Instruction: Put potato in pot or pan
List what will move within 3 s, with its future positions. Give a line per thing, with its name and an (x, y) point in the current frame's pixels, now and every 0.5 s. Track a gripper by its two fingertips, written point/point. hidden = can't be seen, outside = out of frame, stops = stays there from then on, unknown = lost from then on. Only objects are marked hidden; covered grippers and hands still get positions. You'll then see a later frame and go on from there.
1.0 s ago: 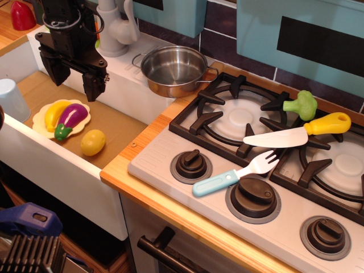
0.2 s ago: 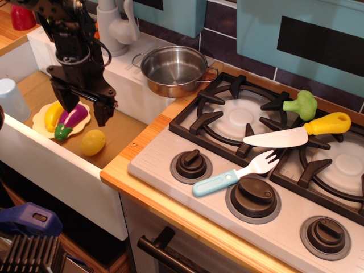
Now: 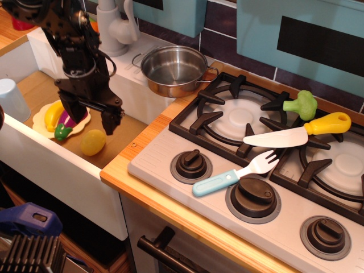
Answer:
yellow toy potato: (93, 142) (93, 143) (96, 145) (92, 138) (94, 111) (109, 58) (143, 43)
black robot gripper: (77, 122)/(109, 135) (80, 141)/(111, 150) (78, 148)/(108, 157) (80, 143)/(105, 151) (81, 116)/(108, 126) (96, 63)/(123, 75) (129, 47)/(157, 60)

